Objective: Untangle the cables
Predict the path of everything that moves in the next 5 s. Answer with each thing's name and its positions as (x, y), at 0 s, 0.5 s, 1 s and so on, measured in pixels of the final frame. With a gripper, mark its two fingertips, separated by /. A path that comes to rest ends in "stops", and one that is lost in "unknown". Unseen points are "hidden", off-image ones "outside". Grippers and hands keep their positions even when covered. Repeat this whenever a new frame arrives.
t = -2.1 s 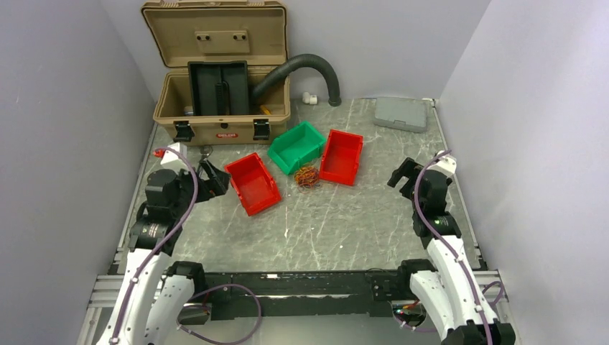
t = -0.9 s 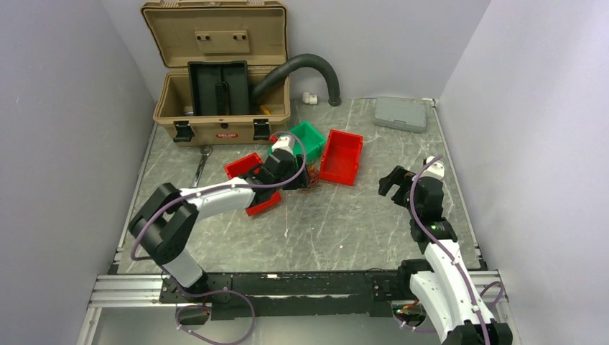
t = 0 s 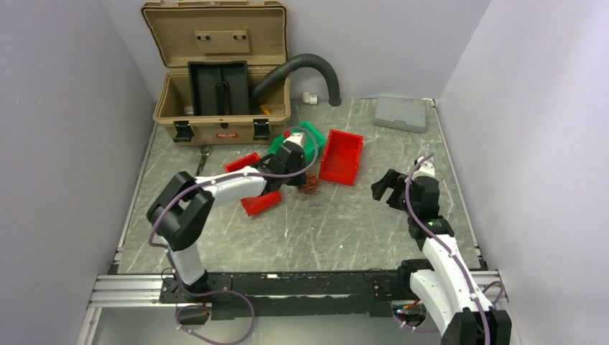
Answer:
orange cable: (308, 184) (318, 191) (316, 193) (312, 193) (314, 194) (316, 196) (318, 197) (325, 195) (332, 194) stops
purple cable: (307, 185) (316, 194) (314, 196) (309, 195) (311, 198) (313, 201) (316, 203) (320, 203) (323, 203) (321, 207) (324, 209)
yellow cable: (309, 183) (320, 191) (319, 192) (314, 192) (316, 193) (318, 194) (321, 195) (329, 191) (337, 188) stops
robot's left gripper: (305, 177)/(305, 177) (312, 184)/(312, 184) (321, 186)/(321, 186) (304, 182)/(304, 182) (297, 184)/(297, 184) (314, 188)/(314, 188) (313, 188)/(313, 188) (282, 183)/(282, 183) (290, 189)/(303, 195) (305, 188)/(318, 200) (326, 188)/(326, 188)
robot's right gripper: (372, 186)/(395, 193) (333, 196)/(349, 191) (329, 194)/(331, 193) (354, 184)/(354, 184) (351, 187)/(368, 188) (320, 202)/(334, 193) (333, 190)/(334, 189) (378, 188)/(378, 188) (353, 184)/(353, 184) (340, 174)/(341, 174) (336, 178)/(336, 178)

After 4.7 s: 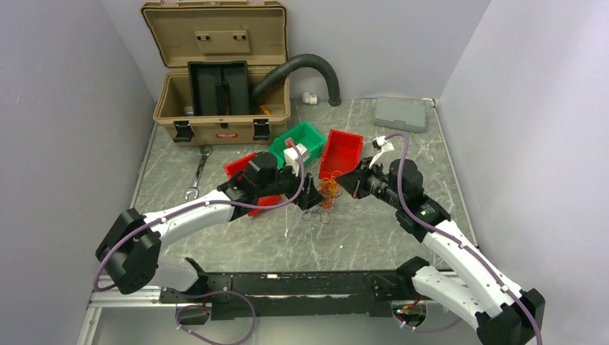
orange cable: (328, 192) (333, 196) (330, 200) (328, 204) (331, 204) (336, 204) (341, 205) (338, 202) (335, 200) (333, 199) (322, 199)
purple cable: (319, 210) (328, 208) (325, 213) (322, 218) (325, 217) (331, 215) (336, 212) (337, 214) (336, 218) (331, 212) (315, 205)
yellow cable: (331, 187) (338, 192) (335, 193) (331, 195) (335, 195) (340, 194) (345, 194) (340, 190) (339, 185) (340, 187) (330, 194)
robot's left gripper: (311, 184)/(325, 198) (329, 190)/(329, 190) (323, 205)/(323, 205) (324, 197)/(324, 197) (324, 197)/(324, 197) (286, 177)/(286, 177) (288, 182)/(299, 187) (312, 189)/(323, 203) (324, 195)/(331, 206) (313, 191)/(313, 191) (299, 192)/(299, 192)
robot's right gripper: (337, 178)/(337, 178) (342, 177)/(342, 177) (342, 173)/(364, 168) (331, 206)/(346, 195) (332, 198)/(333, 198) (378, 185)/(378, 186) (356, 188)/(356, 188) (342, 178)/(342, 178) (339, 175)/(339, 175) (382, 178)/(382, 178) (369, 175)/(392, 182)

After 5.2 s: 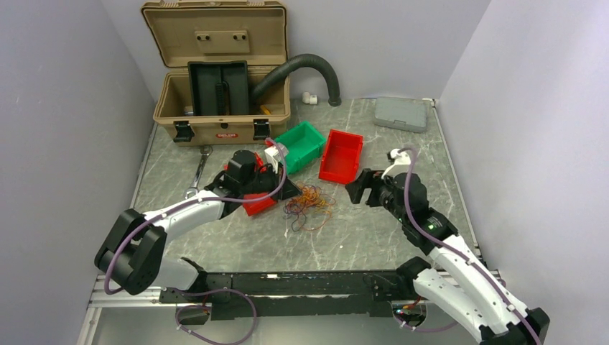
orange cable: (310, 204) (311, 202) (319, 197) (318, 187) (312, 189) (296, 210) (315, 226) (324, 225) (323, 224) (314, 216) (306, 209)
purple cable: (301, 212) (303, 220) (312, 215) (320, 204) (317, 204) (297, 224) (316, 237) (327, 239) (326, 239) (317, 231) (307, 221)
yellow cable: (315, 197) (318, 198) (325, 194) (322, 182) (315, 183) (303, 205) (321, 221) (334, 221) (332, 221) (332, 217) (334, 213)
robot's left gripper: (302, 192)/(302, 192) (309, 190)/(309, 190) (319, 187)/(319, 187) (311, 174)/(311, 174) (302, 173)/(302, 173) (297, 188)/(297, 188) (311, 208)/(311, 208) (322, 212)/(322, 212) (320, 209)/(320, 209) (302, 195)/(302, 195) (276, 193)/(276, 193)
robot's right gripper: (347, 185)/(370, 184) (327, 210)/(345, 200) (321, 205)/(336, 192) (336, 193)/(337, 193) (369, 192)/(370, 192) (373, 199)/(385, 205) (346, 203)/(364, 213) (347, 198)/(357, 219) (337, 215)/(342, 223) (360, 209)/(360, 209) (391, 205)/(391, 205)

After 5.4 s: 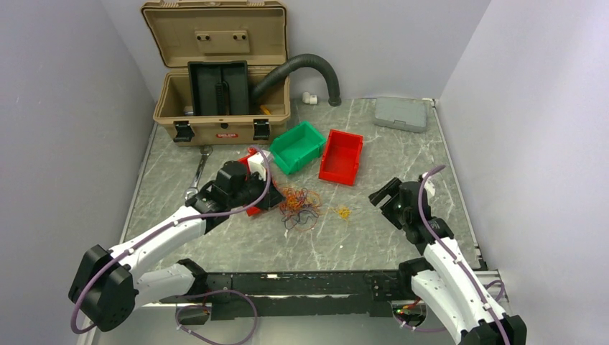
orange cable: (299, 203) (300, 206) (301, 208) (301, 208) (301, 208) (301, 209) (299, 206) (292, 206) (286, 207) (294, 211) (296, 213)
purple cable: (300, 214) (301, 215) (302, 215) (302, 217) (302, 218) (302, 219) (301, 218) (294, 220) (286, 221) (290, 224) (293, 228)
yellow cable: (335, 210) (336, 210) (336, 210) (336, 210) (336, 210) (344, 211) (348, 207) (353, 200) (358, 199) (369, 192) (372, 167)
robot's left gripper: (285, 198)/(285, 198) (289, 200)/(289, 200) (291, 203)/(291, 203) (290, 203)/(290, 203) (289, 202)/(289, 202) (288, 202)/(288, 202) (282, 198)/(282, 198) (263, 198)/(263, 198) (250, 200)/(250, 200) (270, 200)/(279, 202) (306, 181)/(324, 196)
robot's right gripper: (371, 196)/(387, 211) (353, 191)/(370, 202) (342, 195)/(358, 204) (339, 207)/(360, 220) (340, 206)/(361, 218) (358, 207)/(360, 208) (393, 199)/(394, 200) (422, 187)/(423, 187) (453, 189)/(454, 190) (423, 175)/(423, 175) (395, 149)/(396, 150)

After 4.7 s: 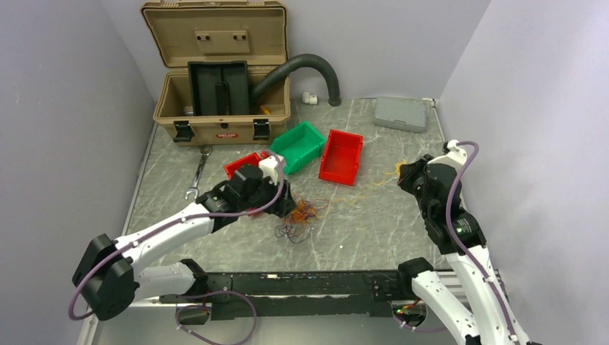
orange cable: (301, 213) (296, 213) (295, 212) (299, 211) (312, 210) (321, 209) stops
purple cable: (296, 226) (293, 227) (293, 226) (299, 222) (316, 215) (328, 212) stops
yellow cable: (375, 186) (372, 164) (368, 162) (358, 167) (345, 174) (335, 176) (327, 162) (312, 154) (295, 176) (261, 193) (257, 184)
robot's left gripper: (281, 198)/(296, 205) (323, 173)/(338, 189) (342, 195)/(342, 195) (341, 173)/(341, 173) (341, 170)/(341, 170) (343, 170)/(343, 170) (330, 139)/(330, 139) (320, 130)/(320, 130) (296, 160)/(296, 160) (268, 162)/(268, 162) (260, 164)/(260, 164)
robot's right gripper: (403, 166)/(404, 166) (393, 144)/(394, 144) (399, 141)/(399, 141) (364, 180)/(384, 185) (339, 198)/(349, 190) (318, 202)/(327, 194) (319, 200)/(332, 197) (332, 197)/(351, 196) (340, 194)/(362, 193) stops

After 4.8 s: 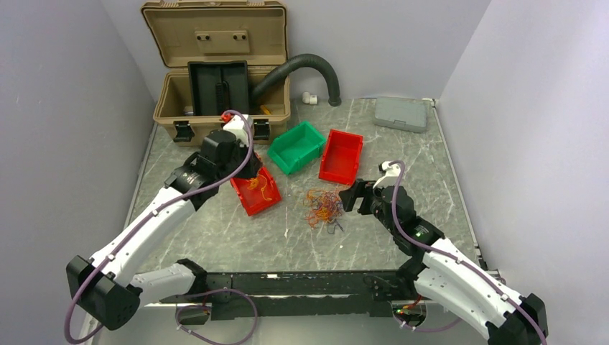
yellow cable: (260, 185) (252, 182) (247, 179) (247, 177) (247, 175) (247, 174) (249, 174) (250, 173) hidden hidden hidden
robot's left gripper: (261, 164)/(261, 164) (251, 160)/(251, 160) (240, 167)/(265, 165) (269, 179)/(291, 185) (282, 183)/(302, 194) (288, 191)/(306, 201) (296, 199)/(311, 207) (319, 215)/(322, 217) (296, 198)/(296, 198) stops
robot's right gripper: (340, 192)/(363, 191) (341, 193)/(364, 192) (341, 194)/(366, 195) (334, 206)/(356, 206) (315, 210)/(331, 206) (333, 207)/(352, 206) (330, 215)/(342, 214) (334, 213)/(334, 213) (377, 202)/(377, 203) (364, 196)/(385, 203) (344, 203)/(366, 204)

